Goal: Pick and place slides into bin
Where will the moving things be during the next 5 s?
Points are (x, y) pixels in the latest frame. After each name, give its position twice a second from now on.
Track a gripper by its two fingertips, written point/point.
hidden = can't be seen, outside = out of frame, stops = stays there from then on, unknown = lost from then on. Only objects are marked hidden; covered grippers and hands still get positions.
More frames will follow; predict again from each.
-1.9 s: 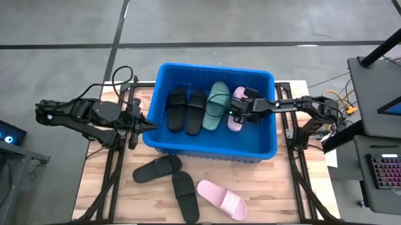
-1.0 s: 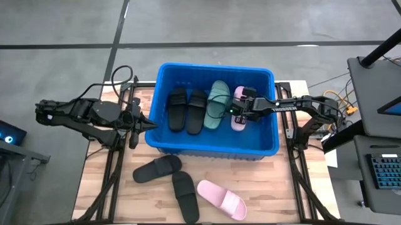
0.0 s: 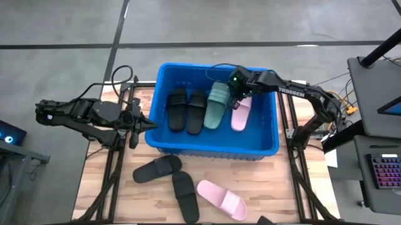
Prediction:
robot's right gripper: (232, 95)/(233, 95) (240, 96)/(240, 96) (243, 104)/(243, 104) (232, 86)/(233, 86) (227, 102)/(227, 102) (221, 128)/(219, 122) (211, 166)/(213, 163) (226, 184)/(232, 183) (223, 191)/(229, 190) (226, 191)/(232, 189) (224, 194)/(229, 192)

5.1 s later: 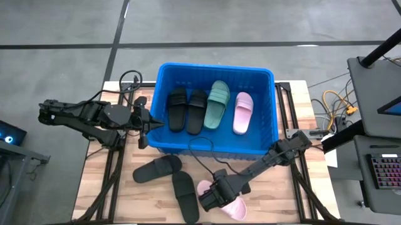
pink slide: (222, 200) (223, 200) (224, 201) (225, 203) (227, 206) (222, 204) (212, 201) (209, 184) (223, 146) (238, 111) (243, 99)
robot's left gripper: (165, 124)/(165, 124) (165, 124)/(165, 124) (165, 124)/(165, 124) (165, 124)/(165, 124) (165, 124)/(165, 124) (165, 124)/(165, 124) (164, 124)/(164, 124) (163, 121)/(163, 121) (162, 119)/(162, 119) (162, 106)/(162, 106) (165, 100)/(165, 100)
robot's right gripper: (225, 195)/(229, 193) (224, 197)/(229, 195) (224, 197)/(233, 194) (231, 200)/(237, 198) (235, 199)/(235, 199) (228, 190)/(228, 190) (219, 187)/(219, 187) (201, 172)/(201, 172) (216, 129)/(216, 129) (240, 92)/(240, 91) (240, 82)/(240, 82)

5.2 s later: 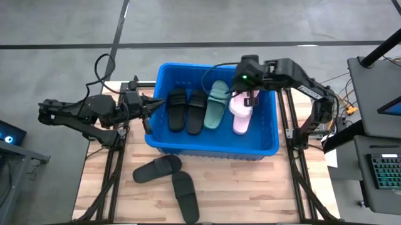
pink slide: (244, 99) (245, 103) (245, 107) stops
robot's left gripper: (166, 100)/(166, 100) (166, 100)/(166, 100) (167, 100)/(167, 100) (170, 101)/(170, 101) (172, 102)/(172, 102) (176, 104)/(176, 104) (176, 103)/(176, 103) (176, 103)/(176, 103) (176, 103)/(176, 103) (176, 104)/(176, 104) (174, 122)/(174, 122)
robot's right gripper: (239, 81)/(239, 81) (239, 89)/(239, 89) (239, 98)/(239, 98) (240, 99)/(240, 99) (240, 96)/(240, 96) (239, 97)/(239, 96) (240, 100)/(239, 96) (241, 101)/(241, 95) (243, 97)/(243, 92) (237, 95)/(239, 90) (236, 96)/(236, 91)

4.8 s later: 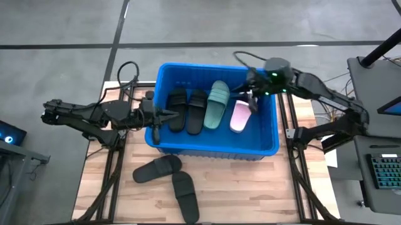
black slide: (157, 169) (157, 169) (157, 169) (157, 169) (157, 169) (157, 169) (155, 169) (151, 166) (152, 162) (159, 157) (164, 152)
robot's left gripper: (179, 114)/(179, 114) (170, 126)/(171, 131) (153, 154)/(156, 157) (147, 162)/(153, 163) (154, 170)/(160, 170) (159, 171)/(164, 171) (161, 171)/(164, 171) (157, 175)/(157, 175) (149, 169)/(149, 169) (156, 161)/(156, 161) (159, 153)/(159, 153)
robot's right gripper: (230, 97)/(230, 93) (237, 95)/(238, 91) (228, 102)/(229, 98) (231, 94)/(232, 90) (231, 93)/(232, 90) (231, 93)/(232, 90) (231, 93)/(232, 91) (231, 93)/(232, 91) (231, 93)/(232, 91) (228, 99)/(228, 96) (213, 121)/(211, 113)

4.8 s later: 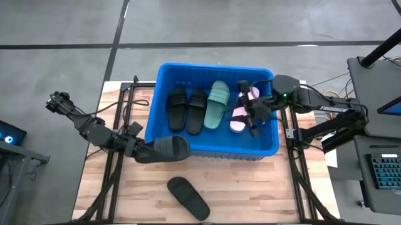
black slide: (163, 150) (165, 156) (166, 157) (170, 158) (173, 157) (175, 156) (181, 142) (196, 124) (211, 105) (216, 101) (213, 106)
robot's left gripper: (159, 155)/(159, 155) (162, 159)/(162, 159) (162, 161)/(162, 161) (166, 160)/(166, 160) (172, 161)/(172, 161) (174, 155)/(174, 155) (176, 141)/(175, 142) (167, 110)/(166, 116) (149, 90)/(153, 97) (146, 87)/(151, 94) (143, 85)/(148, 92)
robot's right gripper: (224, 118)/(223, 112) (200, 133)/(196, 124) (186, 151)/(180, 145) (183, 154)/(178, 149) (184, 155)/(179, 150) (181, 150)/(180, 148) (184, 133)/(184, 133) (200, 118)/(200, 118) (222, 97)/(222, 97) (230, 90)/(230, 90) (231, 99)/(231, 99)

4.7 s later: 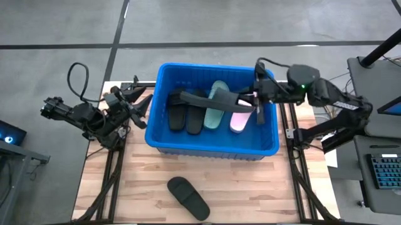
black slide: (218, 101) (209, 110) (200, 118) (195, 126) (192, 131) (190, 135) (189, 136) (190, 138) stops
robot's left gripper: (146, 88)/(151, 94) (140, 84)/(146, 90) (137, 82)/(142, 87) (126, 77)/(132, 81) (124, 75)/(129, 79) (124, 76)/(129, 80) (124, 75)/(129, 80) (123, 75)/(128, 79) (123, 75)/(128, 79) (124, 76)/(129, 79) (129, 78)/(134, 83)
robot's right gripper: (231, 94)/(231, 94) (226, 104)/(226, 104) (206, 110)/(206, 110) (194, 117)/(194, 117) (192, 128)/(192, 128) (188, 133)/(188, 133) (190, 136)/(188, 133) (198, 137)/(193, 131) (197, 134)/(193, 129) (198, 98)/(197, 92) (215, 99)/(214, 91)

